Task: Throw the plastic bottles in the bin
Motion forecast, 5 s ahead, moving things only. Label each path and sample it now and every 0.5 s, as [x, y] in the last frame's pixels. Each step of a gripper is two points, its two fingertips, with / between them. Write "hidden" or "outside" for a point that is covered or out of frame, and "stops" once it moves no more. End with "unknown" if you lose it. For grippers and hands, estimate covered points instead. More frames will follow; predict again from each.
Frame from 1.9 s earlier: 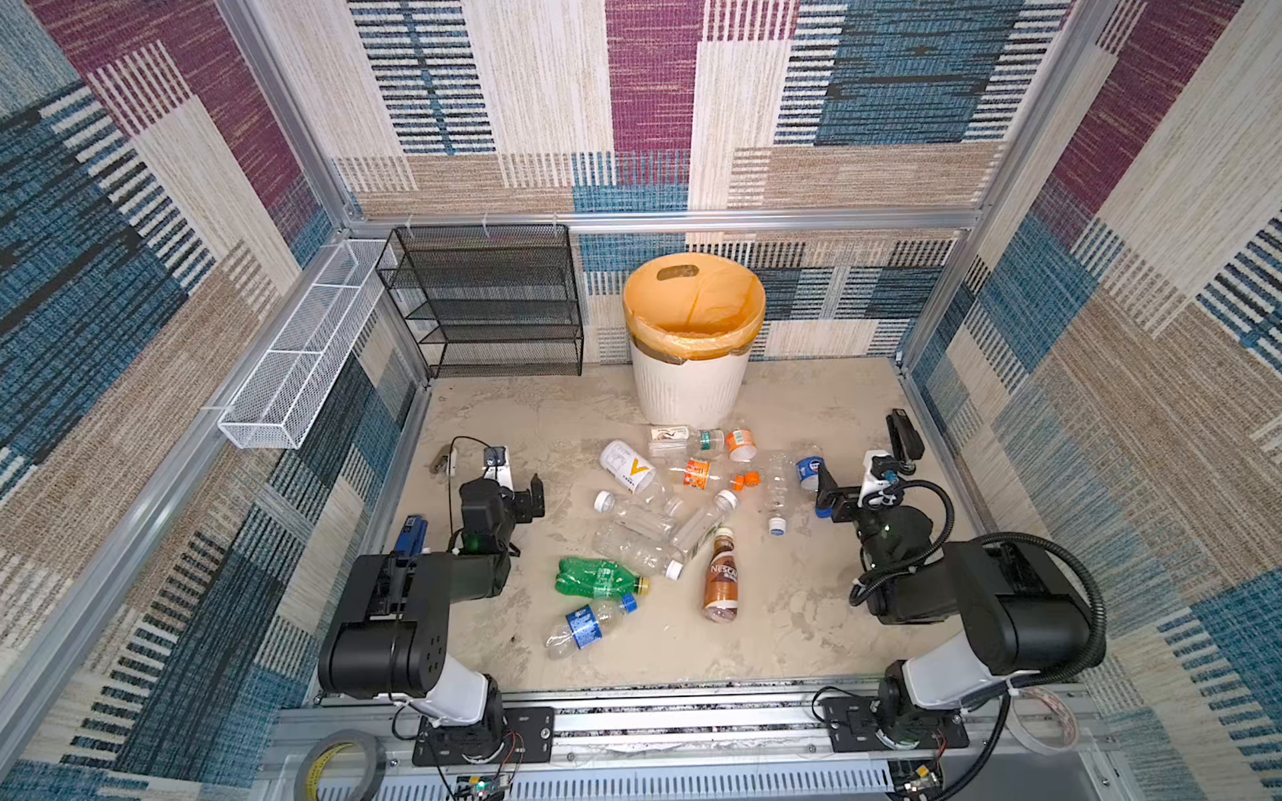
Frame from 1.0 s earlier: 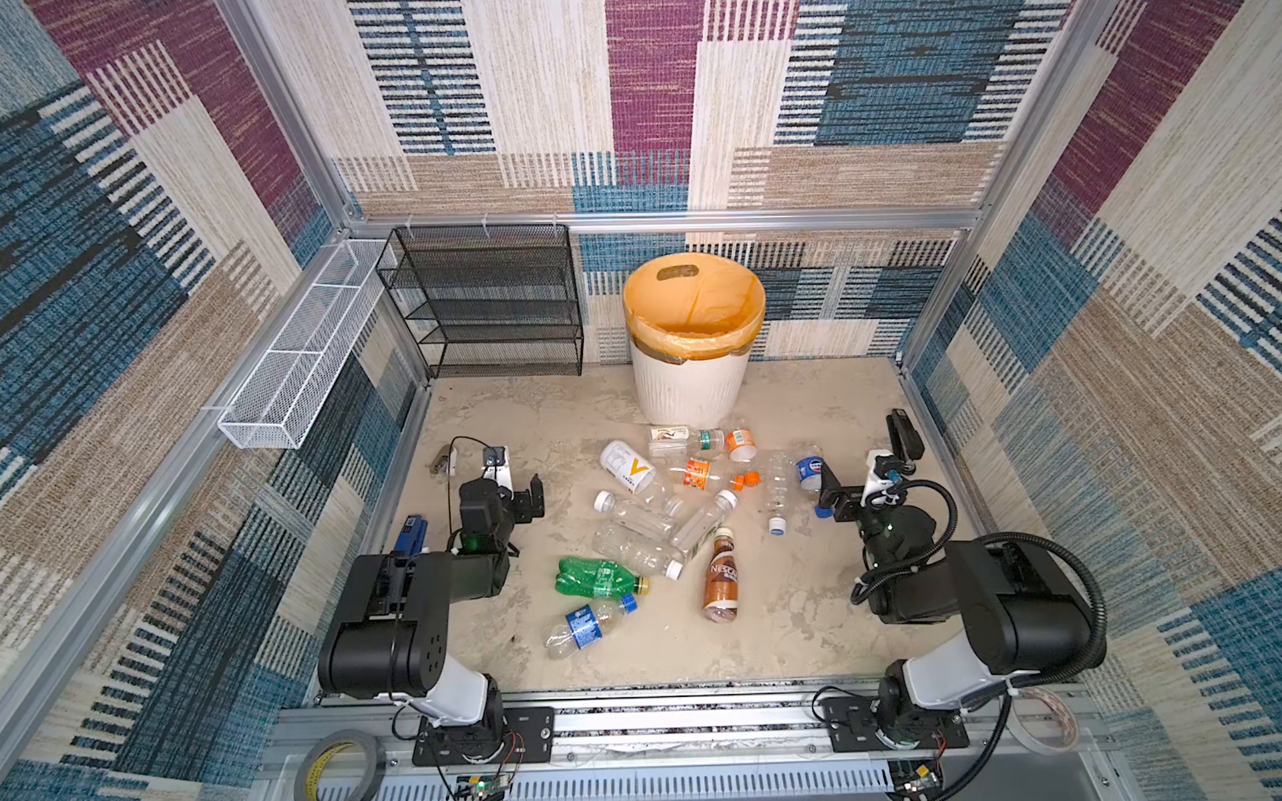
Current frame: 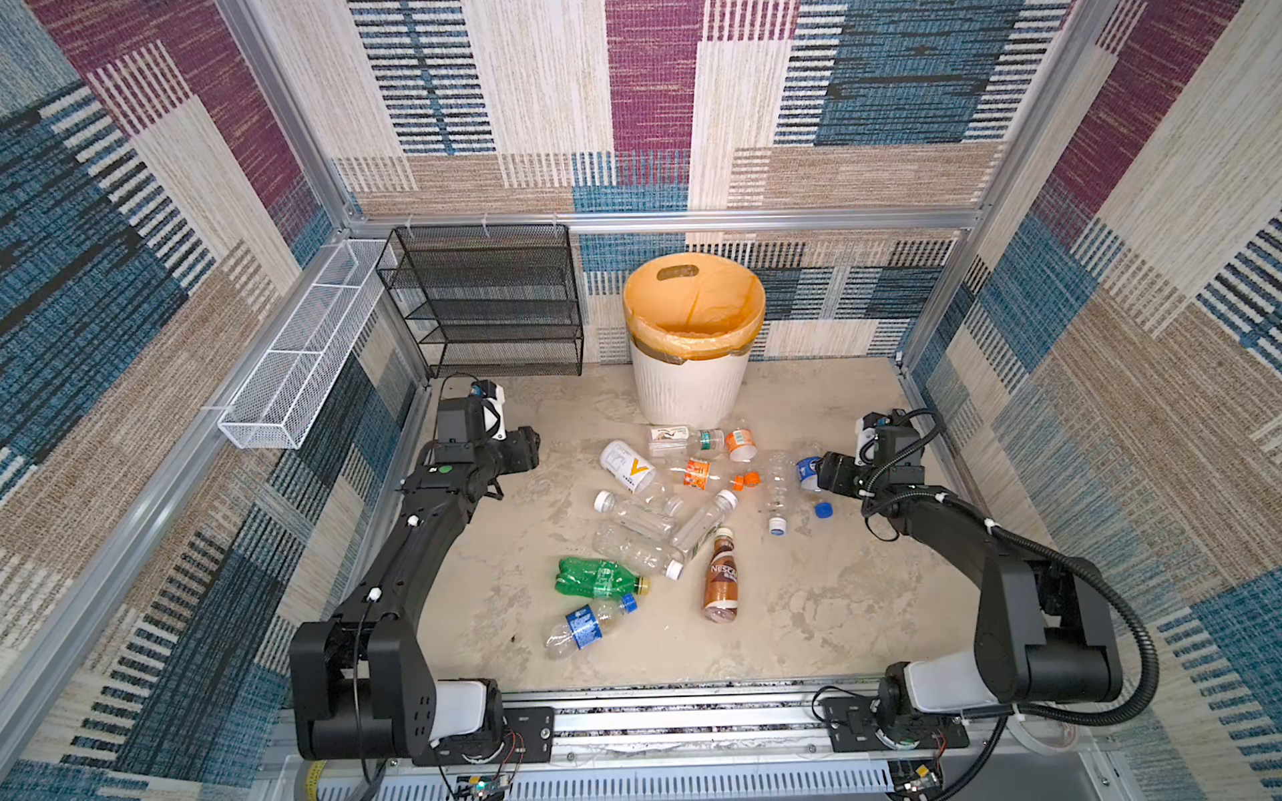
small blue-label water bottle: [813, 481] [813, 481] [813, 481] [825, 459] [852, 369] [863, 260] hidden hidden hidden hidden hidden
left gripper: [533, 429]/[535, 453] [545, 427]/[543, 450] [552, 427]/[548, 449] [555, 429]/[550, 451] [567, 441]/[561, 464] [596, 462]/[590, 486] [611, 469]/[603, 495] [639, 545]/[611, 571] [627, 599]/[597, 617] [630, 620]/[603, 643] [625, 636]/[599, 658]
right gripper: [821, 459]/[819, 483] [812, 460]/[813, 484] [809, 461]/[811, 483] [816, 445]/[825, 464] [840, 371]/[869, 378] [835, 267]/[872, 268] [753, 248]/[767, 286] [807, 358]/[817, 392] [809, 368]/[817, 407] [804, 375]/[813, 413] [801, 377]/[811, 415]

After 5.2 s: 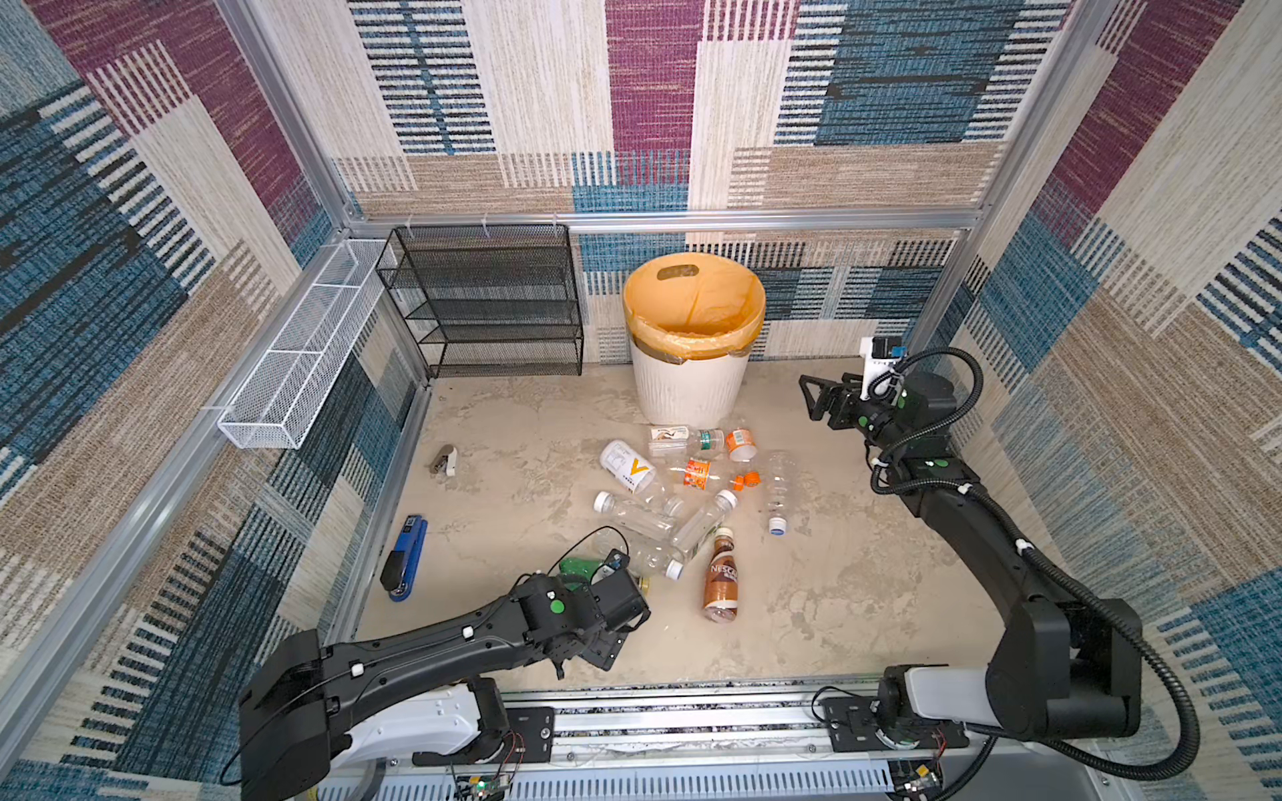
blue-label bottle with blue cap: [587, 625] [598, 629] [609, 633] [647, 531] [671, 360] [685, 308] hidden hidden hidden hidden hidden
left gripper: [619, 641]/[593, 659] [625, 645]/[593, 650] [631, 649]/[593, 641] [665, 555]/[627, 533] [695, 372]/[645, 352] [718, 263]/[682, 285] [677, 292]/[651, 322] [628, 370]/[607, 396] [607, 421]/[589, 445] stops
right gripper: [801, 376]/[811, 415] [799, 380]/[810, 418] [797, 384]/[809, 421] [795, 388]/[805, 423] [798, 393]/[808, 427] [793, 398]/[804, 432] [781, 429]/[792, 459] [772, 455]/[782, 480] [765, 470]/[780, 489] [765, 475]/[786, 488] [772, 458]/[797, 470]

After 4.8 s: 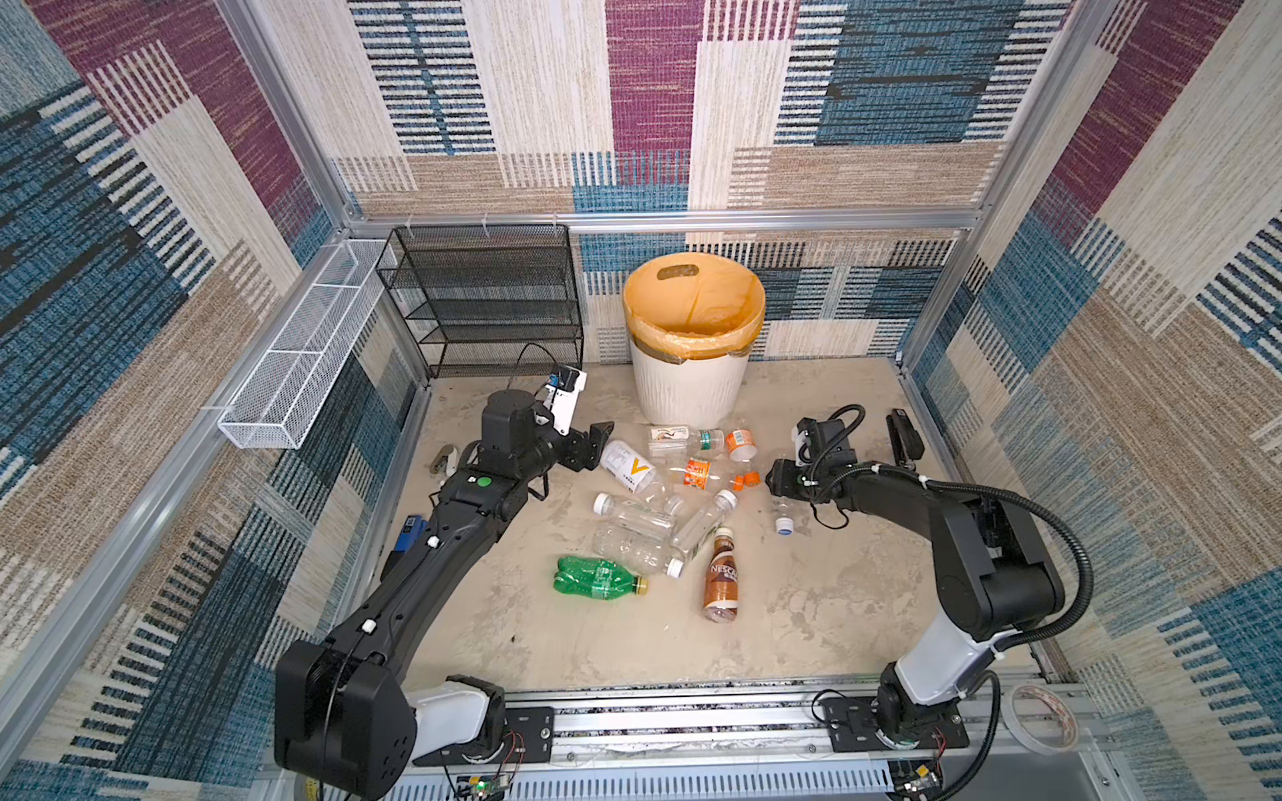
small clear bottle: [781, 491] [795, 441] [852, 379] [850, 245] hidden hidden hidden hidden hidden hidden hidden
left gripper: [613, 423]/[595, 447] [615, 426]/[595, 450] [615, 428]/[596, 451] [616, 424]/[598, 449] [607, 447]/[587, 474] [629, 534]/[597, 560] [617, 583]/[585, 601] [611, 594]/[592, 585] [606, 601]/[598, 570] stops
right gripper: [767, 477]/[791, 487] [780, 431]/[805, 444] [832, 377]/[873, 390] [832, 246]/[881, 250] [756, 173]/[778, 221] [771, 266]/[788, 302] [800, 366]/[812, 405] [803, 382]/[814, 422] stops

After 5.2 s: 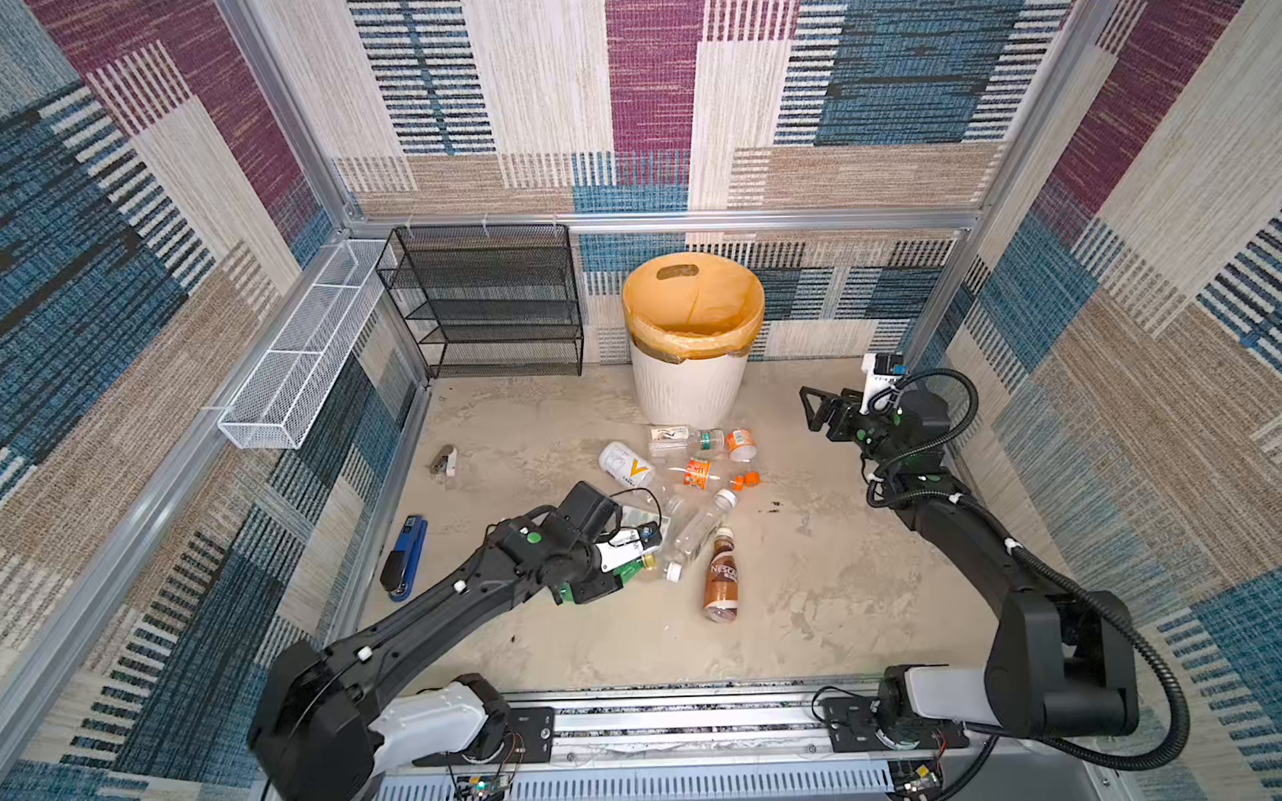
green bottle with yellow cap: [603, 575] [626, 497] [622, 428] [547, 405] [520, 409] [510, 415] stops
clear bottle with white cap: [633, 557] [621, 604] [609, 641] [600, 681] [593, 712] [590, 708] [587, 665] [603, 618] [603, 614] [605, 606] [607, 591]
left gripper: [609, 593]/[589, 565] [638, 515]/[606, 484] [640, 446]/[600, 414] [565, 425]/[525, 409] [540, 419]/[498, 414] stops
right gripper: [801, 388]/[811, 427] [778, 397]/[794, 434] [732, 451]/[757, 483] [636, 642]/[676, 654] [601, 697]/[643, 700] [589, 704]/[626, 704] [590, 659]/[626, 666] [595, 610]/[631, 622] [594, 624]/[629, 637] [595, 622]/[628, 636] [592, 602]/[623, 620]

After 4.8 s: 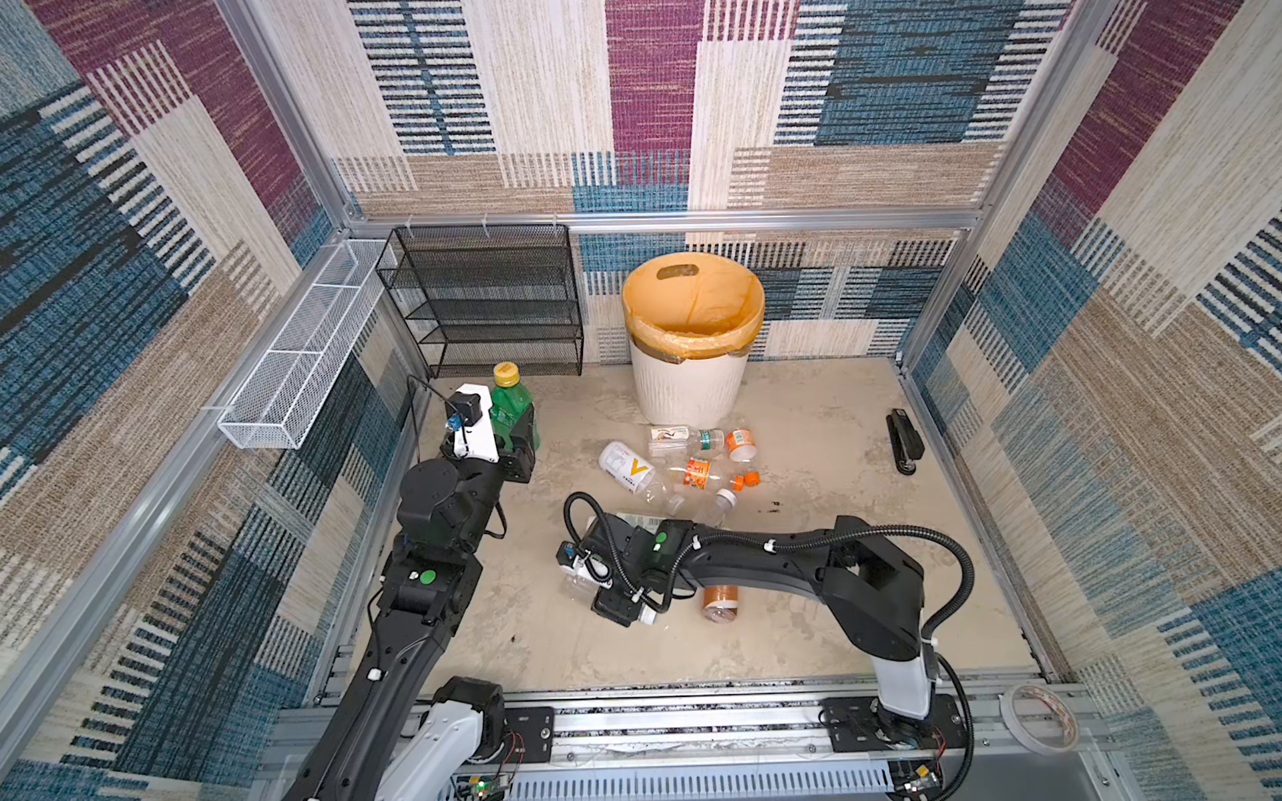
green bottle with yellow cap: [511, 415] [513, 417] [513, 417] [525, 417] [575, 395] [653, 244] [699, 302] [699, 326] hidden hidden hidden
left gripper: [533, 419]/[489, 417] [535, 421]/[491, 419] [535, 421]/[491, 419] [547, 418]/[503, 414] [594, 399]/[553, 386] [669, 252]/[626, 226] [703, 248]/[675, 270] [605, 303]/[586, 331] [551, 365]/[539, 393] [518, 402]/[510, 430] [517, 403]/[509, 431]
right gripper: [595, 609]/[627, 625] [589, 592]/[616, 614] [584, 575]/[608, 601] [635, 504]/[653, 533] [730, 445]/[739, 480] [775, 441]/[779, 484] [761, 441]/[773, 485] [698, 483]/[717, 519] [629, 548]/[649, 576] [584, 588]/[607, 611] [589, 578]/[614, 602]

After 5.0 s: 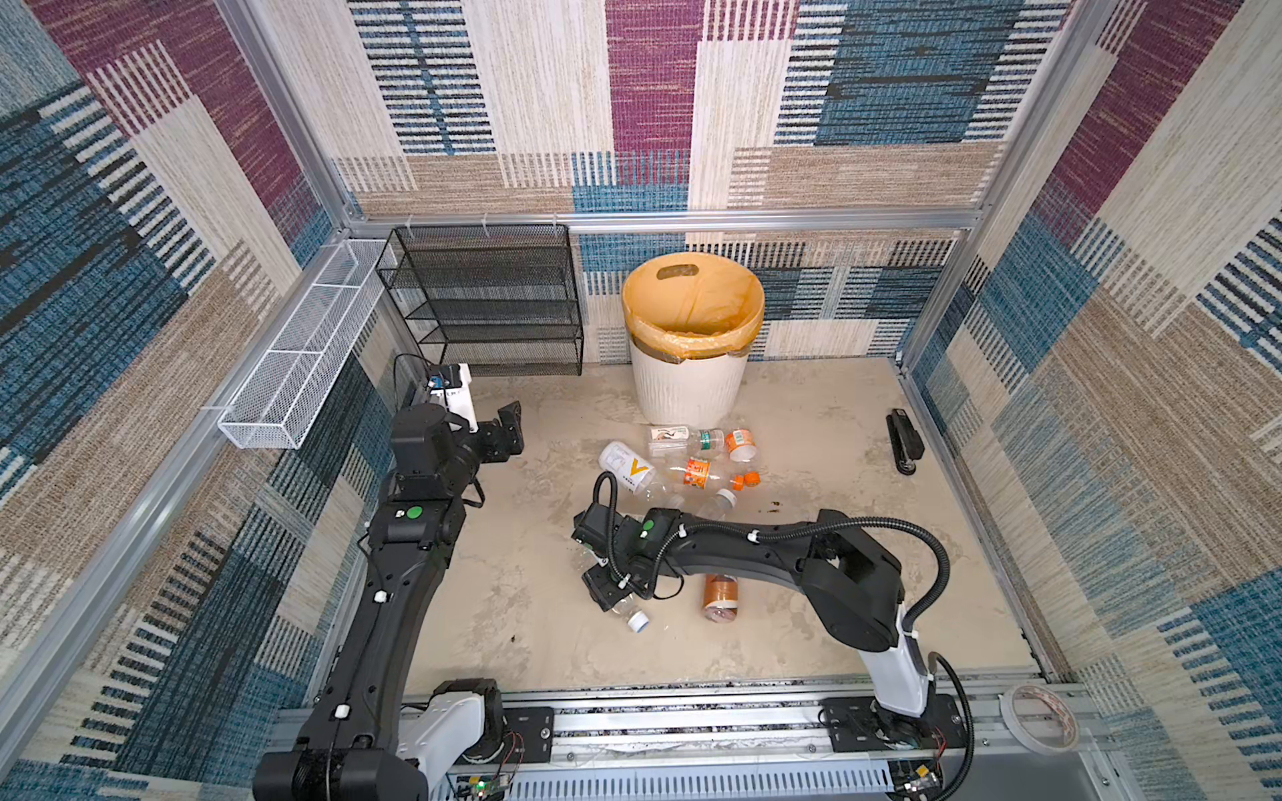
clear bottle with white cap: [611, 587] [663, 502] [804, 369] [814, 277] [687, 312] hidden hidden hidden hidden hidden hidden
brown drink bottle: [721, 579] [721, 579] [721, 579] [721, 579] [721, 579] [721, 579] [721, 579] [721, 579] [723, 577] [725, 518] [688, 439]
left gripper: [517, 403]/[509, 431] [535, 415]/[523, 441] [587, 445]/[567, 471] [613, 480]/[592, 507] [661, 523]/[638, 553] [722, 553]/[699, 581] [736, 577]/[702, 585] [745, 595]/[702, 588] [742, 594]/[703, 584] [736, 545]/[700, 524] [708, 462]/[662, 437]
right gripper: [587, 583]/[611, 607] [647, 507]/[678, 526] [774, 381]/[827, 390] [788, 266]/[837, 291] [708, 218]/[721, 265] [758, 247]/[762, 286] [795, 309]/[799, 348] [824, 352]/[826, 390] [826, 367]/[824, 403] [819, 394]/[818, 429] [809, 413]/[812, 449]

